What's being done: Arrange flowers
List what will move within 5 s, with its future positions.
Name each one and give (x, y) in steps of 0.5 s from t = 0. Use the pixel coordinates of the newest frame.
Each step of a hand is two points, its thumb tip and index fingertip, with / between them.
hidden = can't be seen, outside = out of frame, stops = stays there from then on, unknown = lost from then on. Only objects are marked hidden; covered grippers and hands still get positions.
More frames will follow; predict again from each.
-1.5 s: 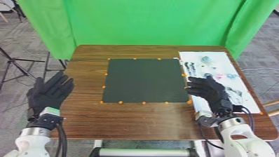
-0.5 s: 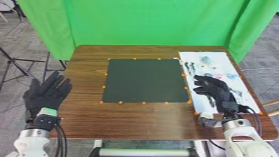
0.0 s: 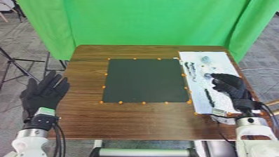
left robot hand: (32, 79)/(54, 71) (32, 79)/(54, 72) (31, 79)/(53, 72) (33, 80)/(54, 73) (34, 80)/(56, 73) (35, 80)/(57, 74) (36, 81)/(57, 74) (25, 80)/(48, 72) (16, 78)/(39, 70) (20, 77)/(42, 70) (29, 72)/(50, 66)
right robot hand: (213, 88)/(212, 81) (208, 94)/(215, 86) (203, 101)/(218, 92) (202, 104)/(215, 95) (203, 106)/(210, 97) (204, 104)/(208, 99) (206, 99)/(211, 95) (187, 88)/(192, 84) (161, 78)/(165, 73) (134, 81)/(136, 76) (121, 98)/(122, 92)

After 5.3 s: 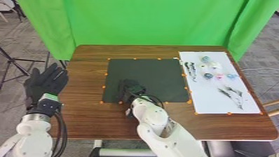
branching green sprig with buds: (232, 96) (232, 96) (232, 96) (232, 96) (232, 96) (232, 96) (231, 93) (228, 89) (225, 84) (191, 76) (157, 78)
left robot hand: (35, 68)/(56, 63) (33, 68)/(54, 63) (33, 68)/(54, 63) (31, 73)/(52, 67) (22, 75)/(45, 67) (12, 77)/(37, 68) (9, 78)/(34, 68) (11, 78)/(35, 68) (12, 78)/(37, 69) (16, 78)/(40, 69) (22, 78)/(46, 69)
right robot hand: (120, 99)/(121, 92) (121, 100)/(122, 95) (121, 99)/(123, 93) (129, 90)/(132, 79) (169, 91)/(177, 84) (208, 92)/(221, 88) (225, 92)/(238, 90) (226, 91)/(236, 88) (227, 89)/(234, 87) (196, 82)/(201, 79) (161, 81)/(165, 79)

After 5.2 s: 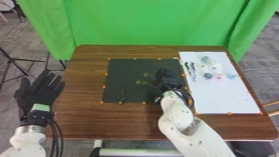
branching green sprig with buds: (148, 82) (144, 87) (143, 89) stops
forked dark green leafy stem: (191, 71) (191, 71) (191, 71) hidden hidden hidden (191, 71) (191, 72) (186, 72) (174, 79) (166, 88)
left robot hand: (25, 78)/(48, 69) (27, 77)/(49, 69) (29, 77)/(50, 69) (29, 78)/(51, 70) (30, 78)/(51, 71) (31, 79)/(52, 72) (35, 79)/(56, 72) (37, 79)/(58, 72) (37, 81)/(58, 73) (36, 82)/(57, 74) (33, 81)/(55, 74)
right robot hand: (152, 83)/(156, 81) (147, 92)/(150, 88) (144, 96)/(146, 90) (153, 88)/(157, 82) (169, 74)/(177, 68) (181, 67)/(189, 62) (186, 72)/(191, 67) (189, 75)/(192, 70) (183, 75)/(186, 71) (173, 83)/(176, 80) (167, 94)/(170, 90)

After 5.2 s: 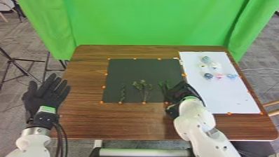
dark blue flower: (208, 76) (208, 76) (208, 76) hidden hidden hidden hidden (176, 66) (133, 69) (118, 80) hidden
left robot hand: (32, 81)/(54, 74) (32, 81)/(54, 74) (32, 81)/(54, 74) (35, 77)/(58, 69) (40, 73)/(63, 65) (43, 72)/(65, 64) (40, 72)/(65, 64) (34, 71)/(63, 64) (36, 69)/(65, 62) (43, 66)/(70, 60) (46, 66)/(71, 60)
right robot hand: (166, 98)/(169, 93) (171, 94)/(176, 89) (184, 83)/(193, 78) (199, 84)/(204, 72) (203, 83)/(208, 74) (205, 81)/(209, 74) (202, 77)/(205, 71) (175, 68)/(178, 63) (133, 71)/(134, 65) (116, 84)/(117, 78) (116, 89)/(115, 83)

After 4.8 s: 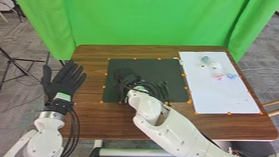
pink flower: (219, 76) (219, 76) (219, 76) (219, 76) hidden hidden hidden hidden (199, 79) (157, 67) (130, 71)
left robot hand: (46, 66)/(71, 61) (45, 65)/(71, 60) (45, 67)/(69, 61) (33, 67)/(59, 61) (17, 69)/(46, 60) (25, 68)/(52, 59) (34, 65)/(61, 57) (38, 65)/(64, 58) (41, 66)/(67, 60) (42, 68)/(68, 61) (54, 66)/(78, 61)
right robot hand: (116, 88)/(116, 82) (116, 90)/(115, 85) (114, 92)/(114, 83) (152, 71)/(157, 61) (200, 72)/(207, 63) (213, 77)/(219, 69) (212, 78)/(216, 73) (210, 81)/(213, 76) (200, 81)/(202, 76) (159, 70)/(161, 64) (132, 74)/(133, 69)

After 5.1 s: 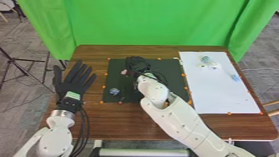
pink flower: (125, 72) (125, 80) stops
light blue flower: (235, 78) (235, 78) (235, 78) (235, 78) (235, 78) hidden hidden hidden (224, 78) (178, 61) (142, 77)
left robot hand: (56, 66)/(80, 61) (58, 65)/(82, 61) (60, 66)/(82, 61) (57, 68)/(78, 63) (49, 69)/(70, 62) (44, 70)/(67, 63) (44, 72)/(65, 64) (45, 72)/(67, 65) (44, 72)/(68, 65) (41, 73)/(65, 66) (46, 72)/(69, 66)
right robot hand: (127, 75)/(127, 69) (126, 83)/(126, 77) (126, 83)/(125, 75) (128, 76)/(128, 65) (169, 62)/(174, 52) (208, 65)/(213, 57) (227, 72)/(231, 67) (229, 77)/(233, 74) (226, 79)/(228, 75) (181, 64)/(181, 57) (144, 79)/(142, 72)

